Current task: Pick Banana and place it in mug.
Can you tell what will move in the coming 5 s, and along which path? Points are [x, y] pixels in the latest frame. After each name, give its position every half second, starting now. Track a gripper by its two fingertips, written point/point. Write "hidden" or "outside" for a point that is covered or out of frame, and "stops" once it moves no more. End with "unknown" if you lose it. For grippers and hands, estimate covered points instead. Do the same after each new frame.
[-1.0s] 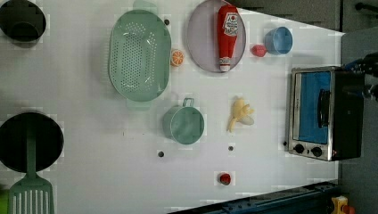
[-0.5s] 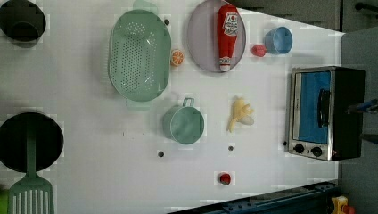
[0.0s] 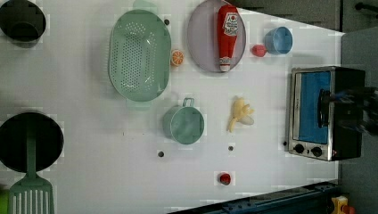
peeled yellow toy banana: [241, 114] [241, 114] [241, 114] [241, 115] [239, 116] [262, 101] [311, 96] [284, 107] [230, 124] [205, 127] [194, 127]
robot gripper: [325, 99]/[337, 123] [271, 100]/[289, 112] [253, 108]/[272, 112] [237, 114]/[248, 115] [232, 116]/[237, 116] [254, 102]/[259, 103] [301, 97]/[307, 98] [273, 108]/[277, 112] [220, 124]/[223, 128] [196, 127]/[201, 130] [196, 117]/[214, 126]

